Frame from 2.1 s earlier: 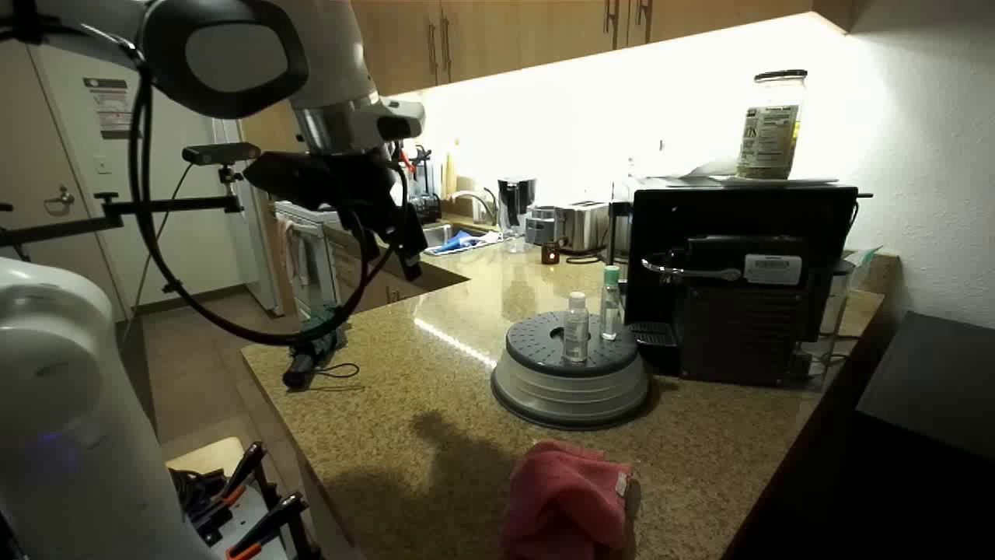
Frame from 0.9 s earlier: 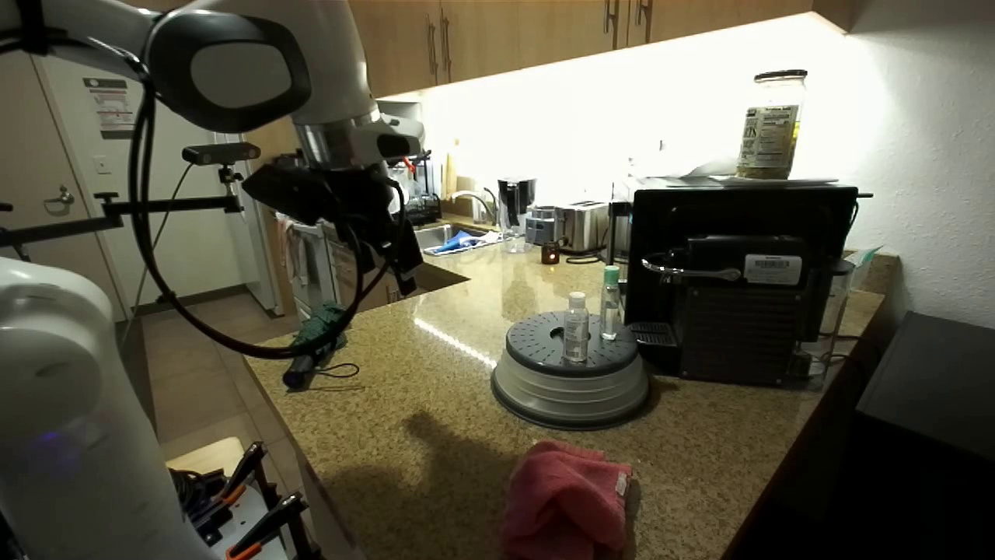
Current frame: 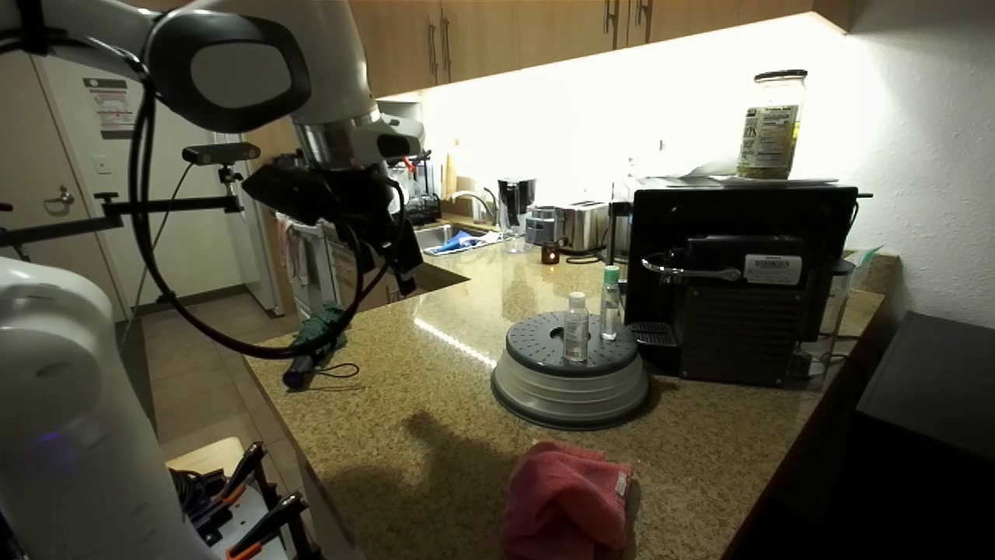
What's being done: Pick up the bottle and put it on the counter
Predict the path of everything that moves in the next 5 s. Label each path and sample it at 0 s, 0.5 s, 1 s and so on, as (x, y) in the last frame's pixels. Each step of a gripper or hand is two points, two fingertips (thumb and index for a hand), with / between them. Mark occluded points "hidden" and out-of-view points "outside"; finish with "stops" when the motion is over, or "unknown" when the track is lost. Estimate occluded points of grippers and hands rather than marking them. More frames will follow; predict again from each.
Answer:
gripper: (407, 292)/(371, 273) (407, 292)/(371, 273) (407, 292)/(371, 273) (420, 271)/(383, 255) (474, 247)/(435, 234) (519, 239)/(481, 230) (550, 237)/(514, 228) (555, 244)/(524, 234) (560, 254)/(530, 242) (576, 251)/(545, 240) (596, 256)/(565, 243)

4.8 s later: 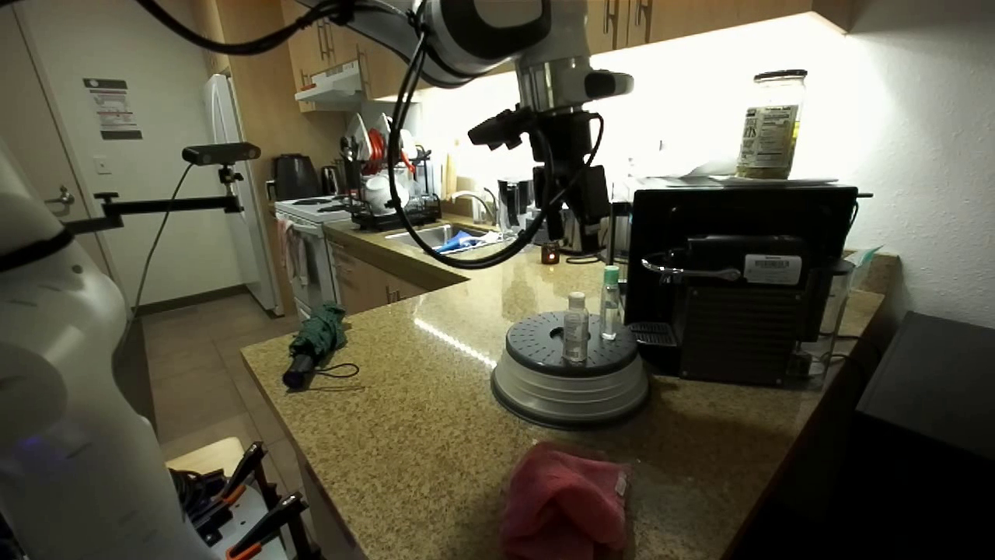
gripper: (589, 251)/(558, 240) (595, 265)/(565, 251) (579, 292)/(552, 274) (579, 298)/(553, 279) (584, 296)/(557, 277) (596, 300)/(567, 281) (607, 322)/(577, 301) (604, 341)/(582, 323) (596, 342)/(588, 335) (588, 338)/(587, 337) (587, 334)/(572, 323)

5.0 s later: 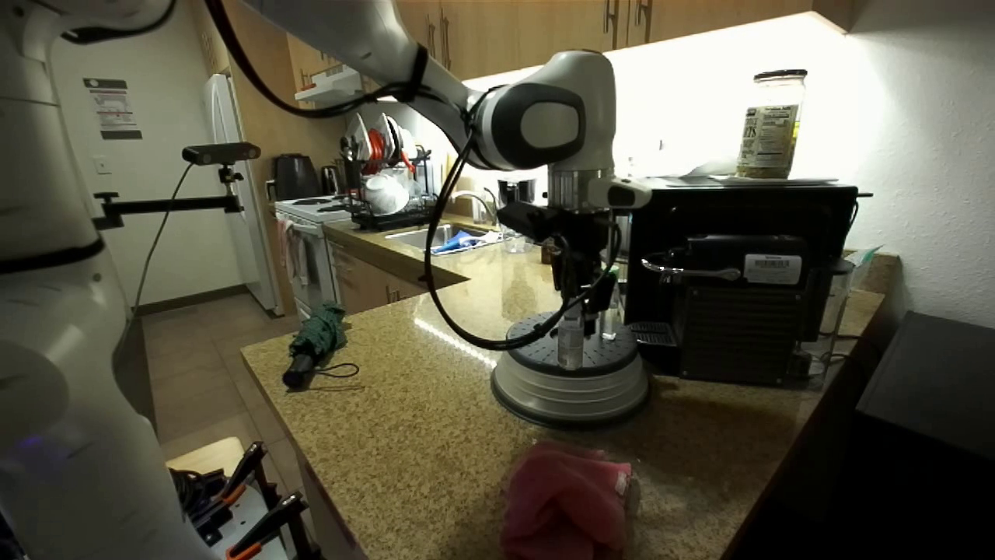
gripper: (587, 334)/(572, 323) (583, 332)/(552, 313) (569, 339)/(533, 321) (565, 329)/(527, 313) (560, 321)/(521, 306) (531, 285)/(494, 275) (547, 246)/(509, 239) (566, 224)/(526, 219) (579, 219)/(540, 217) (581, 222)/(544, 218) (569, 237)/(537, 229)

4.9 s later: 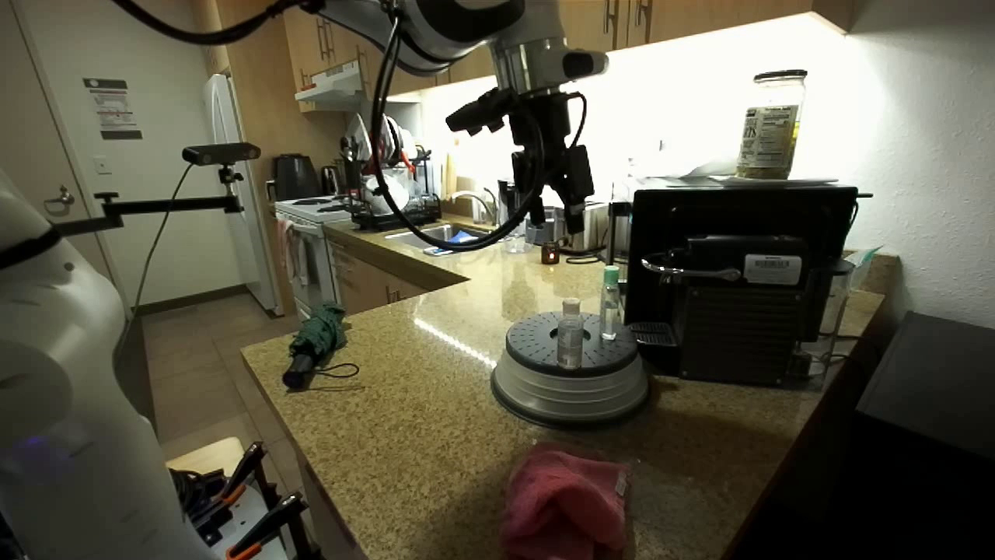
gripper: (574, 232)/(540, 225) (556, 246)/(529, 236) (567, 250)/(541, 241) (577, 262)/(552, 250) (571, 282)/(549, 264) (573, 289)/(551, 270) (574, 289)/(551, 270) (574, 289)/(552, 270) (583, 293)/(560, 274) stops

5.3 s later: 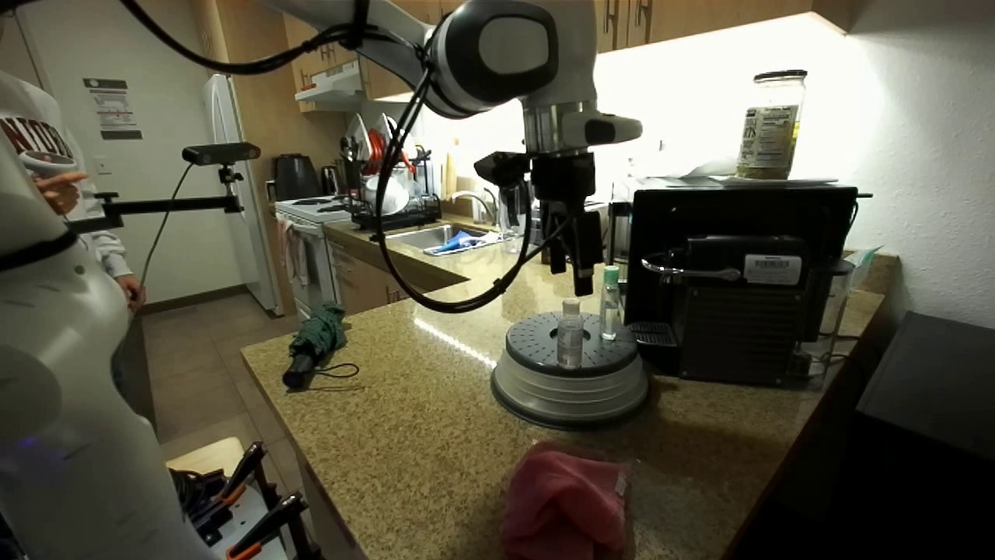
human hand on the left: (45, 174)/(87, 176) (52, 187)/(94, 185) (61, 193)/(97, 191) (67, 198)/(98, 198) (66, 197)/(94, 198) stops
gripper: (583, 294)/(560, 274) (585, 306)/(563, 285) (588, 316)/(565, 294) (592, 319)/(569, 297) stops

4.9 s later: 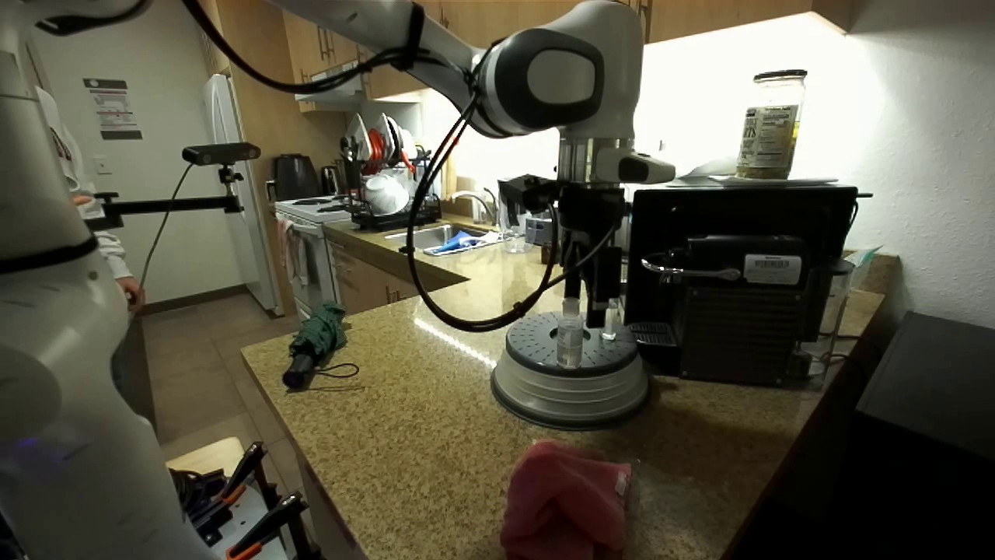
small clear bottle with white cap: (571, 334) (571, 334) (570, 338) (569, 342) (569, 342) (563, 331) (545, 307) (527, 292) (511, 281) (496, 270) (481, 260)
human hand on the left: (65, 198)/(90, 199) (65, 198)/(87, 199) (65, 197)/(86, 199) (64, 196)/(86, 199) (64, 196)/(85, 199) (65, 176)/(94, 174) (71, 165)/(106, 165) (83, 157)/(114, 159) (93, 151)/(121, 152) (102, 145)/(127, 146) (111, 139)/(133, 139)
gripper: (594, 326)/(573, 303) (591, 327)/(574, 309) (586, 325)/(579, 318) (586, 324)/(581, 318) (586, 323)/(581, 317) (579, 313)/(574, 308) (560, 288)/(554, 284) (538, 273)/(532, 270) (523, 263)/(517, 261) (505, 250)/(499, 248) (491, 242)/(483, 241)

